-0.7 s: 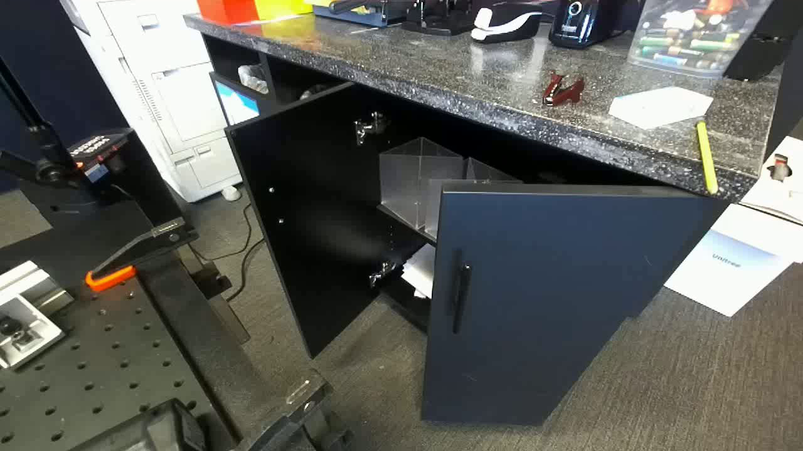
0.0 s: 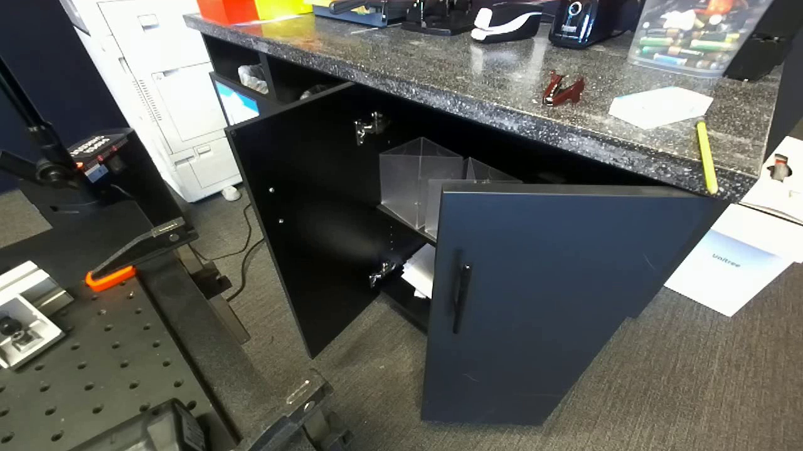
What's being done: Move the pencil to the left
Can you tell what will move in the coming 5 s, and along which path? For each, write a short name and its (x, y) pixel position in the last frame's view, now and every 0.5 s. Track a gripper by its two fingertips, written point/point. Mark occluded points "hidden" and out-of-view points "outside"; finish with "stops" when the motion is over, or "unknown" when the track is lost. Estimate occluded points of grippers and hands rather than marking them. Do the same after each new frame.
yellow pencil: (706, 155) (706, 155) (706, 155) (706, 155) (706, 155) (706, 155) (706, 155) (715, 126) (623, 59) (486, 39) (467, 58)
black two-finger gripper: outside outside outside outside (709, 140)/(772, 153) (697, 145)/(765, 161) (686, 176)/(734, 188) (687, 172)/(711, 177) (602, 96)/(616, 98) (480, 65)/(489, 66) (462, 85)/(470, 85)

